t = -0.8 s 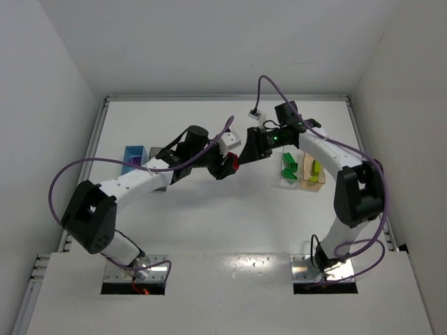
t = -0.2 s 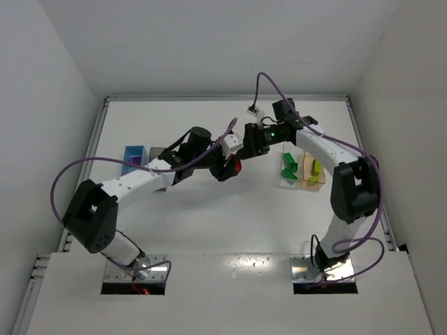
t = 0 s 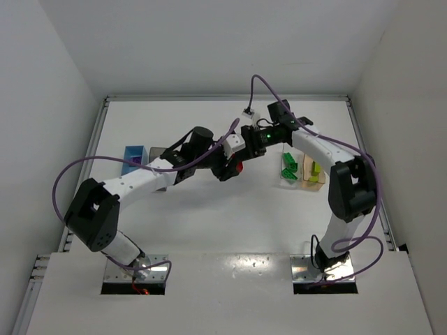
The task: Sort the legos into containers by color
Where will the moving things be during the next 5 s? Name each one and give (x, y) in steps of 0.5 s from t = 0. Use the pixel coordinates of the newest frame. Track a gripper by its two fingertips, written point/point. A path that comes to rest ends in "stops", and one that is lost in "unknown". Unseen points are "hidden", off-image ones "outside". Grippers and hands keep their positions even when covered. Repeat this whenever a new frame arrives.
red lego brick: (239, 165) (240, 164) (263, 141) (264, 151) (254, 152) (274, 143) (325, 142) (360, 145) (358, 145) (347, 144) (302, 141)
robot's left gripper: (233, 161)/(239, 173) (232, 160)/(239, 171) (227, 162)/(233, 173) (205, 148)/(214, 156) (185, 137)/(195, 139) (216, 152)/(223, 155) (268, 162)/(274, 169) (312, 163)/(317, 171) (311, 164)/(317, 172) (308, 156)/(319, 169) (220, 73)/(239, 80)
robot's right gripper: (232, 161)/(239, 160) (235, 159)/(239, 159) (261, 139)/(265, 139) (262, 148)/(266, 148) (251, 150)/(255, 149) (267, 143)/(272, 142) (336, 136)/(344, 138) (362, 141)/(368, 145) (360, 142)/(365, 147) (357, 142)/(362, 147) (307, 139)/(312, 141)

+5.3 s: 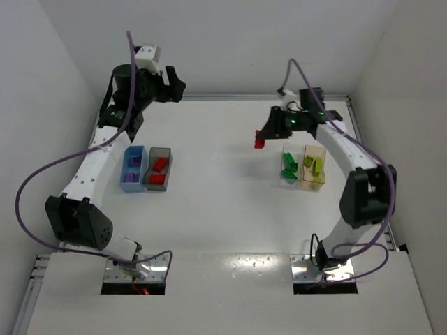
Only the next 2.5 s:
red lego brick: (260, 140) (192, 153) (164, 156) (156, 163) (158, 171) (159, 172)
robot's left gripper: (164, 80)/(184, 83) (117, 97)/(138, 95) (110, 111)/(128, 105) (102, 111)/(119, 105) (107, 113)/(123, 108) (177, 121)/(195, 124)
robot's right gripper: (258, 137)/(263, 137) (191, 153)/(195, 150) (160, 153)/(163, 150) (153, 163)/(157, 160) (155, 167)/(163, 159) (235, 96)/(249, 87)

